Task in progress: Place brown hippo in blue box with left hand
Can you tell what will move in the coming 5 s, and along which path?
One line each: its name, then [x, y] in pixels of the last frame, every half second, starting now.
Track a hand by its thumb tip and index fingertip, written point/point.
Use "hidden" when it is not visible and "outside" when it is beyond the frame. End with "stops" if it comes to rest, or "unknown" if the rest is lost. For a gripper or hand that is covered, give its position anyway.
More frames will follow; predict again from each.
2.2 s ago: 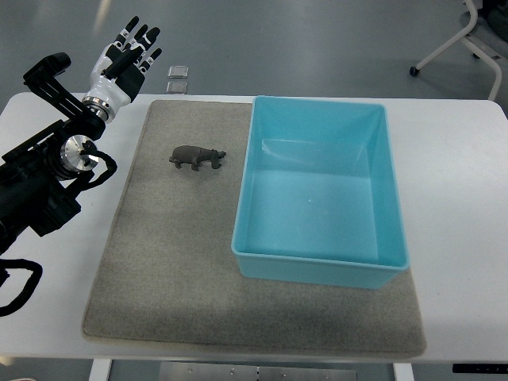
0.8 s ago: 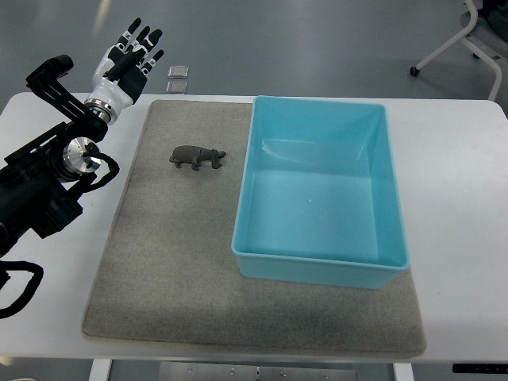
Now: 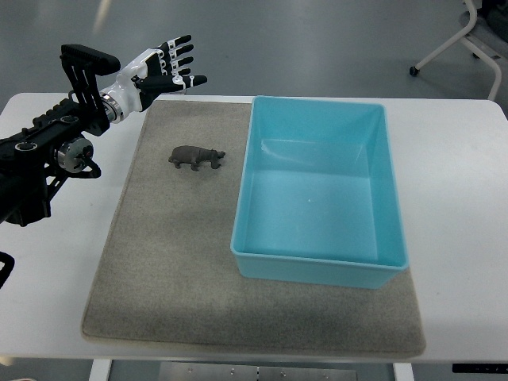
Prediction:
brown toy hippo: [197, 156] [197, 156] [197, 156] [197, 156] [197, 156] [197, 156] [198, 156] [201, 154] [205, 151] [209, 140] [216, 108]
black and white robot hand: [205, 79]/[190, 37] [201, 120]/[208, 74] [198, 160]/[225, 111] [189, 171]/[226, 127] [188, 174]/[226, 135] [189, 171]/[224, 137] [190, 166]/[223, 136] [193, 164]/[219, 142] [196, 160]/[217, 143] [199, 148]/[218, 132] [206, 117]/[225, 98]

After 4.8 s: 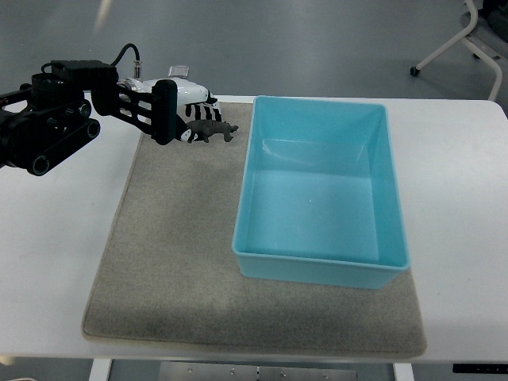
brown toy hippo: [210, 129] [223, 83] [273, 89] [300, 117] [320, 154] [314, 202] stops
black and white robot hand: [200, 138]/[219, 121] [212, 93]/[231, 73] [258, 100]/[282, 79] [286, 127]/[310, 106] [304, 163]/[330, 145] [300, 178]/[348, 129] [289, 162]/[334, 109] [267, 119]/[289, 58] [242, 79]/[242, 10] [209, 55]/[188, 8] [175, 27]/[151, 14]

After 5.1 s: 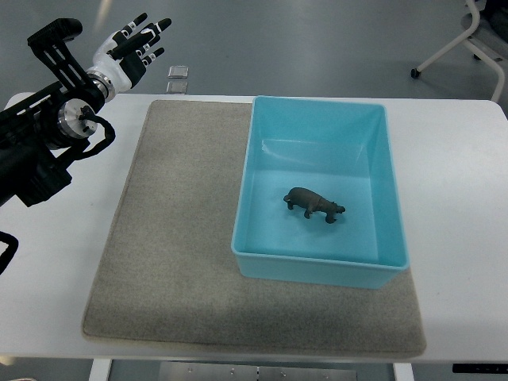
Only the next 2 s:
black and white robot hand: [169, 21]/[145, 15] [140, 17]/[127, 17] [146, 40]/[130, 35] [152, 37]/[135, 30] [151, 37]/[135, 30]

